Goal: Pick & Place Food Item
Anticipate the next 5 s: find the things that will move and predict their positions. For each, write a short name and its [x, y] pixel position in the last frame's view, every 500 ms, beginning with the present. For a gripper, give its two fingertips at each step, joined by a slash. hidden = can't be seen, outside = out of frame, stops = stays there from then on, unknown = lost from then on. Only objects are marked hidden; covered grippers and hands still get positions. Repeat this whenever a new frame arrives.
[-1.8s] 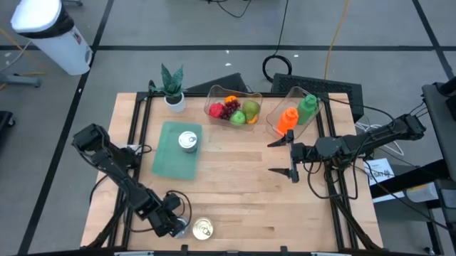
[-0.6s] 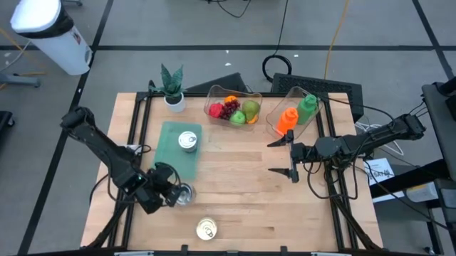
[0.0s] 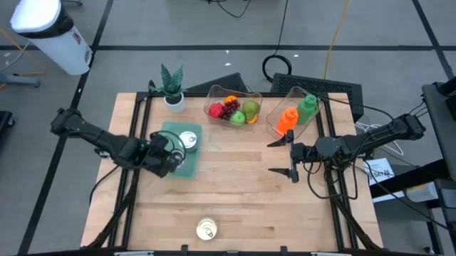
robot's left gripper: [170, 153]/[170, 153] [171, 159]/[171, 159] [171, 160]/[171, 160] [170, 161]/[171, 161] [170, 159]/[175, 162] [188, 175]/[191, 180] [213, 209]/[207, 217] [233, 233]/[223, 245] [226, 225]/[219, 242] [205, 212]/[208, 226] [208, 214]/[210, 226]

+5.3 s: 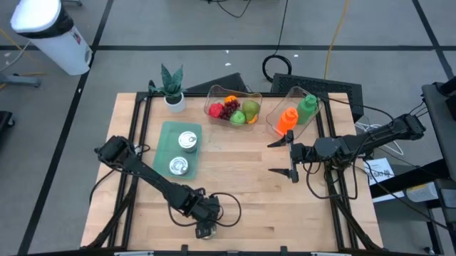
gold-lidded can: [207, 228] [207, 228] [209, 226] [212, 211] hidden hidden hidden hidden [204, 164] stops
robot's left gripper: [209, 212]/[210, 222] [210, 215]/[211, 220] [212, 215]/[212, 215] [217, 204]/[217, 204] [201, 168]/[201, 168] [209, 168]/[211, 174] [206, 165]/[211, 181] [205, 167]/[209, 177] [205, 171]/[206, 173] [209, 173]/[209, 173] [199, 158]/[200, 160]

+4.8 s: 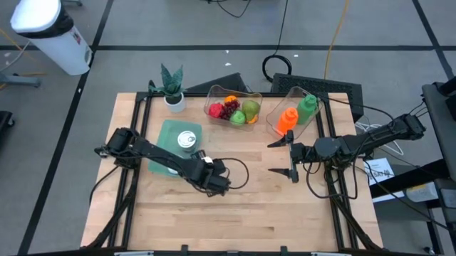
gold-lidded can: [206, 166] [204, 164] [208, 168] [213, 173] [207, 171] hidden [220, 179] [222, 181] [223, 183] stops
robot's left gripper: [210, 170]/[210, 170] [205, 157]/[210, 165] [208, 168]/[216, 179] [211, 168]/[219, 179] [202, 163]/[213, 173] [217, 173]/[225, 183] [209, 163]/[218, 172] [211, 169]/[220, 178] [211, 171]/[219, 179] [218, 177]/[219, 177] [221, 178]/[221, 178]

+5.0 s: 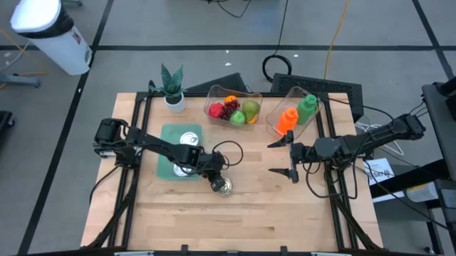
gold-lidded can: [224, 186] [224, 185] [213, 174] [190, 161] [183, 161] [184, 164] stops
robot's left gripper: [221, 178]/[221, 178] [225, 178]/[225, 178] [213, 164]/[213, 164] [188, 151]/[188, 151] [177, 151]/[177, 151] [179, 156]/[179, 156] [179, 157]/[179, 157] [179, 159]/[179, 159] [179, 159]/[180, 160] [183, 155]/[183, 156] [167, 139]/[167, 141]
robot's right gripper: [268, 168]/[267, 147] [268, 168]/[267, 147] [268, 168]/[267, 147] [268, 168]/[267, 147] [268, 168]/[267, 147] [268, 168]/[267, 147] [268, 168]/[267, 147] [268, 168]/[267, 147] [268, 168]/[267, 147] [270, 168]/[268, 147] [291, 159]/[289, 138]

